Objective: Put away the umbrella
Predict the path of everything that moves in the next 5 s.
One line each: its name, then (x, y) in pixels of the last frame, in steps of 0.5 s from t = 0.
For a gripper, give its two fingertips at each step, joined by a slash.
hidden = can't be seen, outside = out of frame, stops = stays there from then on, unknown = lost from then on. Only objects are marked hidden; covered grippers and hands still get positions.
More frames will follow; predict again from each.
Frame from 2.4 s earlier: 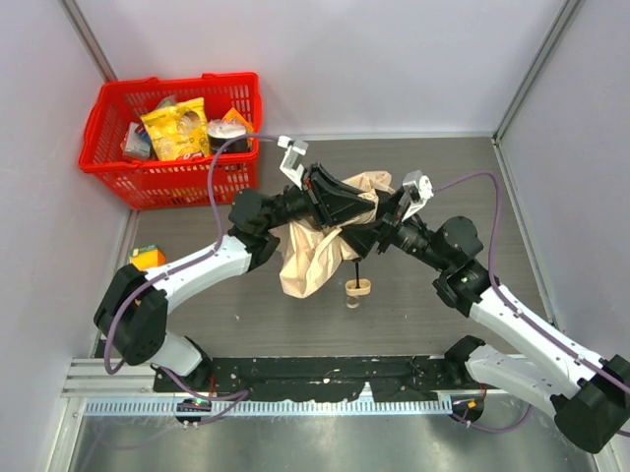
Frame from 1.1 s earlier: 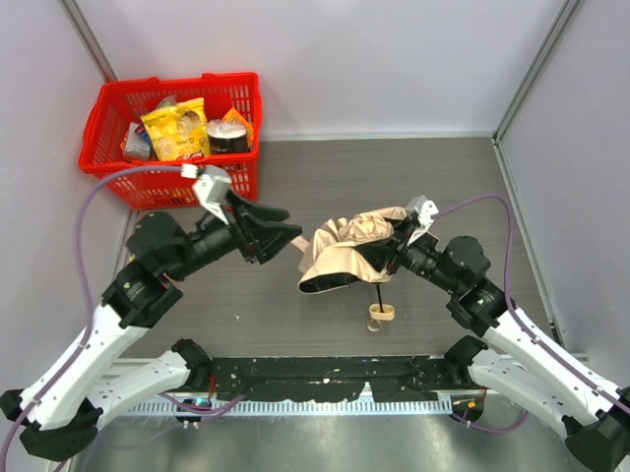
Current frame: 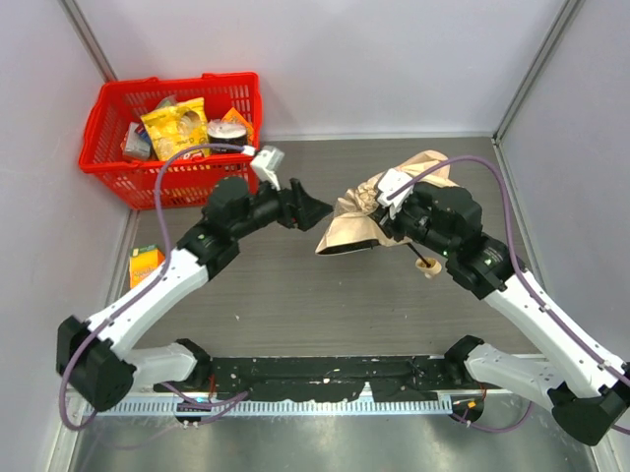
beige folding umbrella: (384, 206) (386, 198) (386, 195) (386, 193) (379, 203) (367, 222) (357, 238) (349, 248) (340, 257) (337, 260) (337, 262)
robot's left gripper: (314, 200)/(334, 208) (334, 240)/(337, 242) (370, 193)/(371, 193) (337, 219)/(345, 218) (311, 239)/(328, 236) (282, 226)/(300, 230) (243, 239)/(266, 241) (231, 250)/(257, 245) (253, 287)/(274, 271) (277, 286)/(289, 261) (282, 268)/(294, 248)
robot's right gripper: (366, 210)/(373, 201) (360, 210)/(366, 201) (366, 194)/(371, 186) (357, 212)/(361, 203) (387, 185)/(392, 177) (364, 206)/(366, 199) (332, 263)/(333, 255) (320, 286)/(322, 278) (307, 285)/(310, 279) (298, 288)/(301, 282) (297, 287)/(301, 281)

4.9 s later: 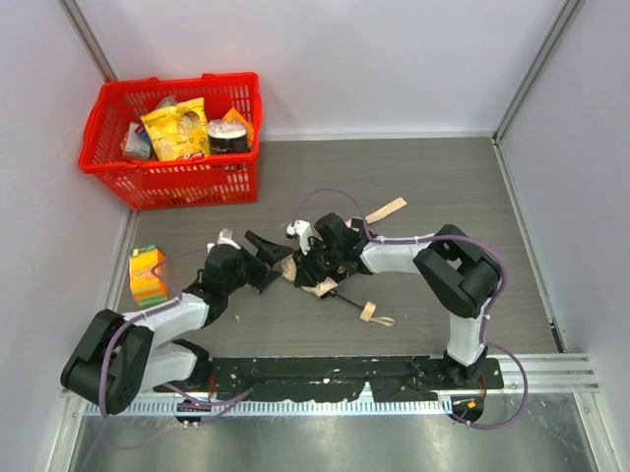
beige folding umbrella: (337, 262) (338, 262) (341, 264) (342, 268) (344, 272) (346, 275) (346, 276) (346, 276) (347, 277) (347, 279) (344, 281)
robot's left gripper: (279, 271)/(290, 249) (291, 268)/(304, 253) (299, 266)/(303, 262) (301, 271)/(301, 271) (301, 276)/(301, 276) (271, 276)/(288, 262) (291, 296)/(306, 273) (306, 285)/(315, 271) (309, 281)/(318, 272) (308, 277)/(313, 272) (304, 278)/(309, 274)
robot's right gripper: (297, 287)/(300, 281) (300, 286)/(304, 281) (306, 286)/(310, 279) (308, 300)/(319, 284) (315, 301)/(324, 289) (315, 295)/(320, 290) (314, 295)/(319, 289) (314, 294)/(319, 288) (315, 292)/(320, 286) (308, 298)/(322, 283) (343, 261)/(363, 257)

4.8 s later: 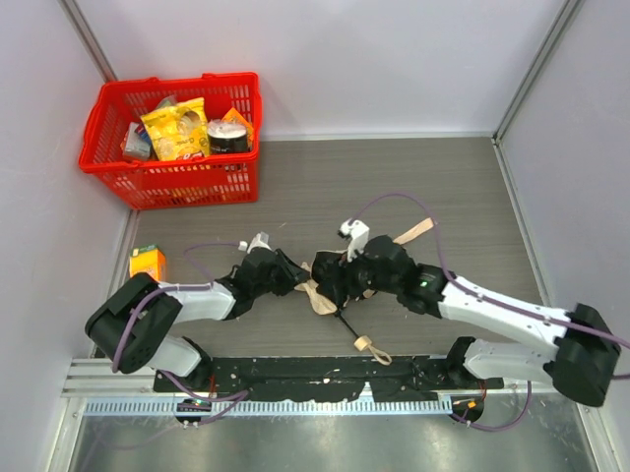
beige folding umbrella: (345, 281) (343, 281) (341, 281) (341, 281) (341, 281) (342, 281) (340, 282) (339, 282) (337, 282) (332, 282) (315, 279)
robot's left gripper: (304, 278)/(309, 274) (301, 278)/(306, 274) (298, 280)/(304, 276) (297, 281)/(303, 277) (296, 282)/(301, 277) (296, 283)/(301, 279) (296, 283)/(301, 279) (294, 283)/(299, 279) (294, 283)/(299, 279) (289, 286)/(294, 281) (271, 284)/(276, 279)
robot's right gripper: (319, 287)/(338, 275) (329, 274)/(350, 266) (296, 246)/(319, 234) (300, 272)/(312, 263) (313, 288)/(313, 288) (354, 293)/(355, 288) (323, 269)/(345, 246) (296, 281)/(301, 277) (349, 317)/(354, 312) (316, 297)/(334, 278) (282, 272)/(295, 258)

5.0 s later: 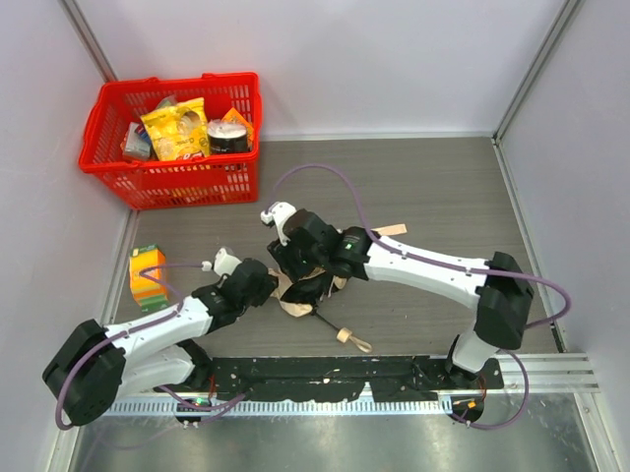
robot's left gripper: (272, 284)/(276, 279) (265, 282)/(269, 277) (261, 280)/(265, 274) (260, 280)/(264, 275) (264, 283)/(268, 277) stops
robot's right gripper: (283, 270)/(295, 257) (290, 251)/(318, 252) (289, 266)/(309, 282) (309, 279)/(309, 279) (322, 301)/(322, 301) (328, 297)/(343, 294) (290, 254)/(299, 251) (263, 328)/(275, 317) (276, 313)/(288, 302) (273, 298)/(287, 286) (295, 287)/(295, 287)

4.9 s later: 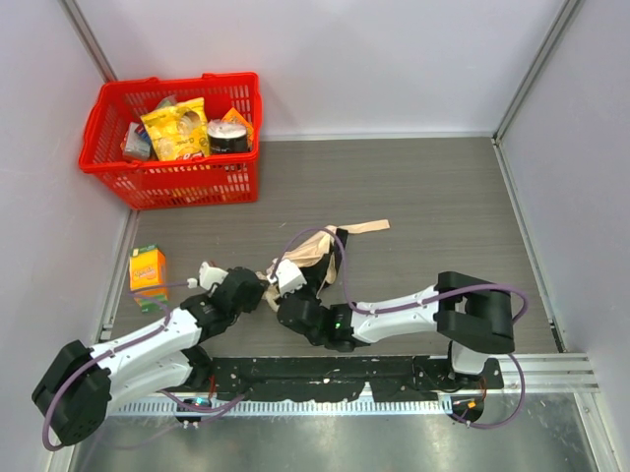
robot's left gripper: (263, 288)/(265, 282) (270, 289)/(272, 284) (268, 287)/(270, 283) (268, 287)/(270, 283) (268, 289)/(270, 284) (269, 289)/(270, 285) (262, 290)/(266, 278) (250, 287)/(264, 264) (267, 295)/(281, 271) (272, 288)/(285, 265) (279, 283)/(290, 261)
robot's right gripper: (291, 286)/(291, 286) (305, 297)/(307, 296) (303, 311)/(315, 301) (280, 301)/(289, 287) (289, 310)/(300, 290) (294, 301)/(301, 289) (290, 300)/(295, 293) (290, 296)/(294, 291) (292, 292)/(295, 290) (294, 290)/(297, 289) (296, 288)/(298, 287)

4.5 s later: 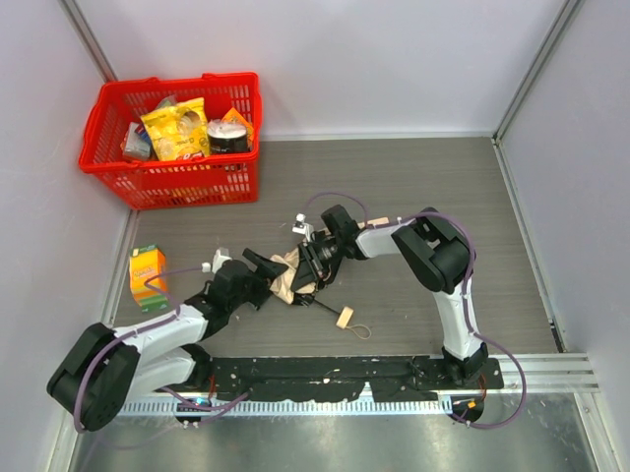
beige folding umbrella: (312, 270) (315, 269) (317, 268) (317, 268) (317, 269) (318, 269) (318, 268) (318, 266) (318, 265) (318, 264) (319, 258)
robot's left gripper: (272, 288)/(284, 266) (280, 282)/(291, 261) (283, 275)/(293, 259) (285, 270)/(289, 264) (285, 274)/(289, 267) (284, 277)/(289, 268) (284, 282)/(288, 272) (283, 283)/(287, 273) (283, 282)/(288, 271) (264, 280)/(275, 256) (269, 288)/(286, 267)
robot's right gripper: (294, 290)/(297, 289) (296, 287)/(299, 287) (296, 286)/(298, 286) (297, 287)/(299, 287) (289, 293)/(304, 284) (290, 293)/(307, 272) (290, 301)/(304, 278) (296, 287)/(301, 277) (296, 290)/(302, 279) (299, 286)/(306, 276) (298, 276)/(304, 270)

